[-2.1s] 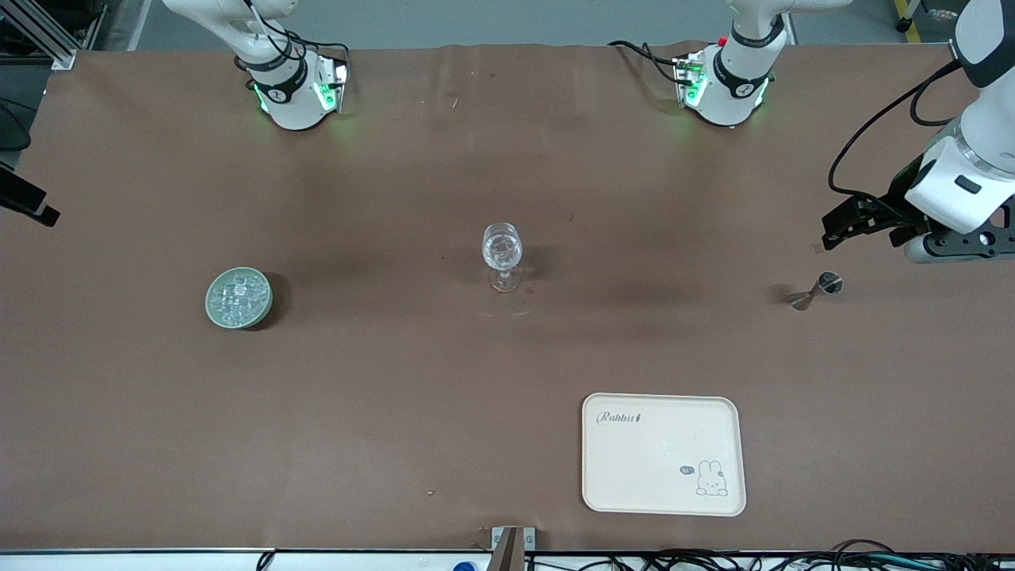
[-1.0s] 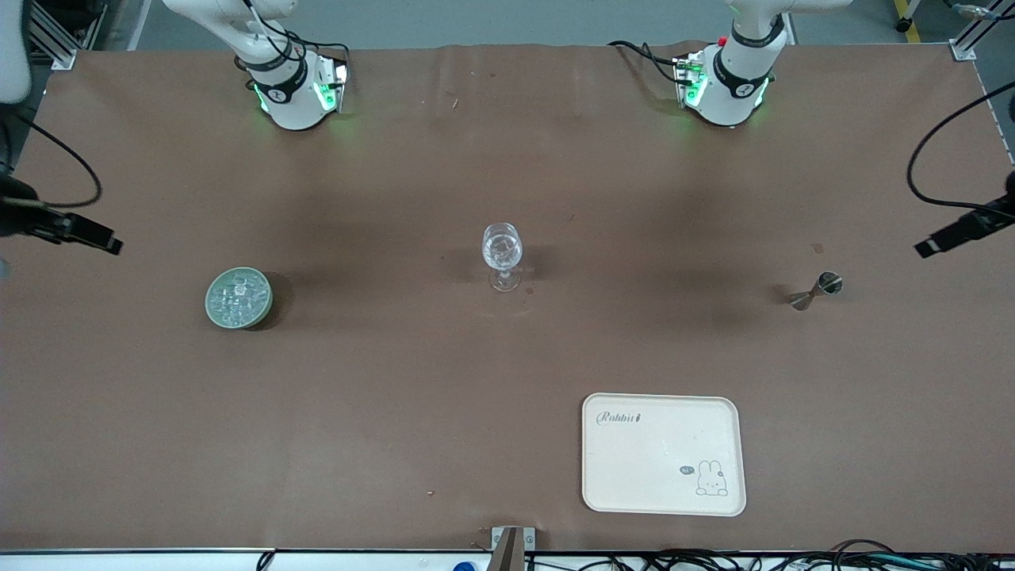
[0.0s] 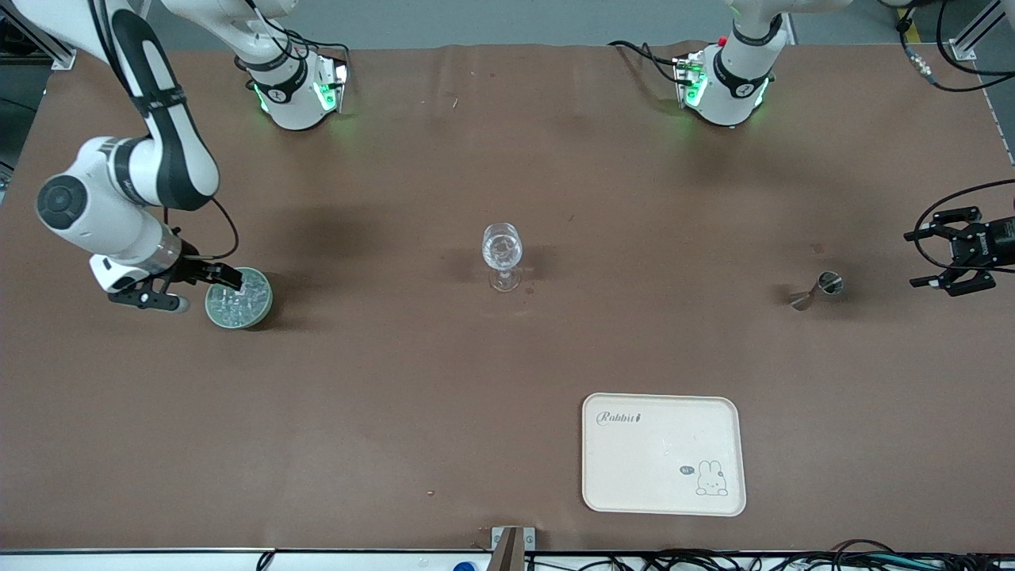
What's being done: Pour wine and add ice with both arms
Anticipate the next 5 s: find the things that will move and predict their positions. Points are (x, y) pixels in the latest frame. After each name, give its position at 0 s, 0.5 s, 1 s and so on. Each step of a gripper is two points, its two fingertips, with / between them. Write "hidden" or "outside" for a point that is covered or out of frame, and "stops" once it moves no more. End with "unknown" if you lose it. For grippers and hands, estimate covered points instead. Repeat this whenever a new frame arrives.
metal jigger: (817, 290) (817, 290) (817, 290) (817, 290) (817, 290) (817, 289) (818, 280) (791, 261) (711, 249) (620, 237) (562, 235)
clear ice cube: (243, 290) (243, 290) (243, 290) (243, 290) (243, 290) (243, 290) (243, 290) (240, 289) (191, 289) (107, 262) (72, 226)
robot's left gripper: (910, 282)/(905, 240) (873, 289)/(864, 249) (844, 302)/(831, 266) (826, 307)/(812, 274) (814, 305)/(802, 278) (808, 298)/(804, 289) (811, 289)/(807, 280) (785, 270)/(783, 260) (704, 260)/(706, 250) (612, 252)/(614, 241) (560, 249)/(562, 238)
robot's right gripper: (195, 280)/(236, 286) (219, 290)/(246, 293) (227, 289)/(250, 292) (232, 289)/(248, 291) (233, 289)/(248, 291) (233, 288)/(248, 290) (237, 287)/(246, 288) (232, 285)/(241, 286) (183, 290)/(193, 292) (86, 259)/(99, 262) (53, 216)/(67, 218)

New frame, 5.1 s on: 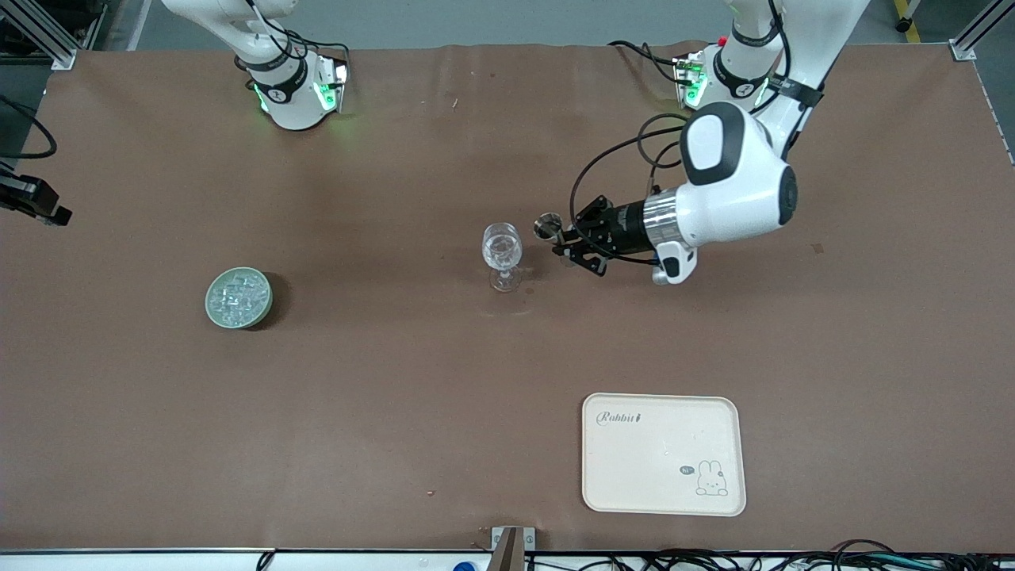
metal jigger: (553, 235) (540, 236) (532, 235) (524, 235) (520, 235) (526, 240) (543, 255) (631, 323) (661, 375) (692, 409) (712, 426)
clear ice cube: (68, 220) (73, 222) (73, 222) (73, 222) (73, 223) (81, 226) (102, 228) (207, 224) (366, 235) (472, 239) (508, 241)
robot's left gripper: (555, 250)/(557, 240) (543, 253)/(545, 243) (539, 253)/(541, 243) (539, 252)/(541, 242) (533, 249)/(535, 240) (532, 250)/(534, 240) (550, 272)/(550, 261) (629, 334)/(626, 323) (661, 394)/(656, 383) (685, 423)/(680, 413) (709, 436)/(702, 427)
robot's right gripper: (54, 217)/(68, 219) (57, 219)/(71, 221) (57, 219)/(71, 221) (57, 219)/(71, 221) (56, 219)/(70, 222) (60, 222)/(75, 224) (87, 224)/(102, 226) (193, 220)/(206, 222) (364, 237)/(376, 242) (459, 235)/(470, 239) (491, 232)/(501, 236)

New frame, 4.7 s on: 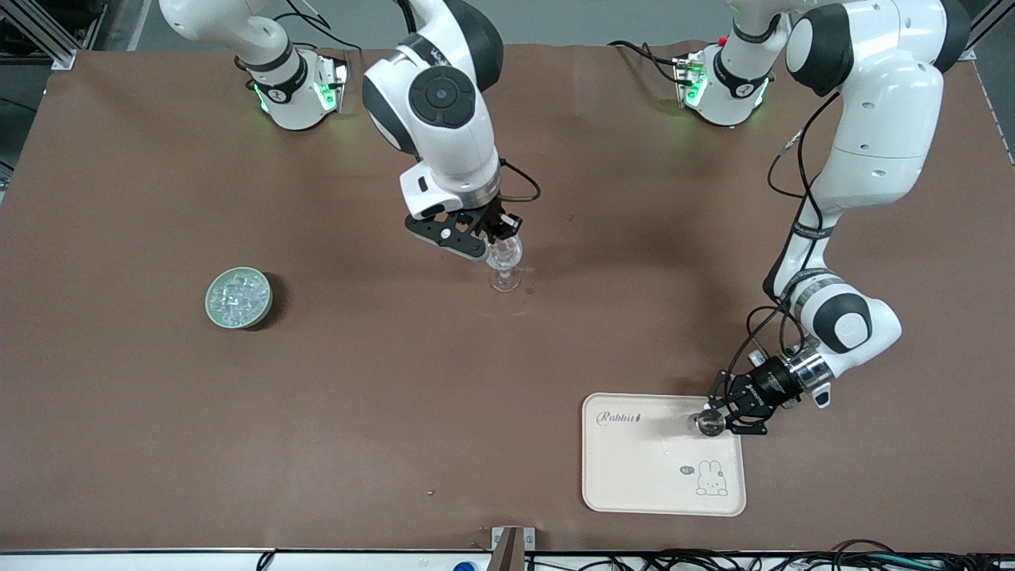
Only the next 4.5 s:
robot's left gripper: (703, 432)/(697, 422) (713, 440)/(705, 430) (737, 447)/(707, 411) (752, 418)/(738, 375) (829, 433)/(821, 387) (923, 414)/(921, 371) (883, 296)/(942, 291) (844, 219)/(910, 222) (834, 221)/(901, 223) (829, 223)/(896, 224)
robot's right gripper: (483, 233)/(493, 237) (496, 230)/(506, 234) (495, 229)/(505, 233) (492, 228)/(507, 234) (484, 227)/(512, 238) (399, 240)/(452, 254) (184, 249)/(245, 270) (13, 230)/(80, 245) (1, 205)/(71, 216) (12, 207)/(79, 217)

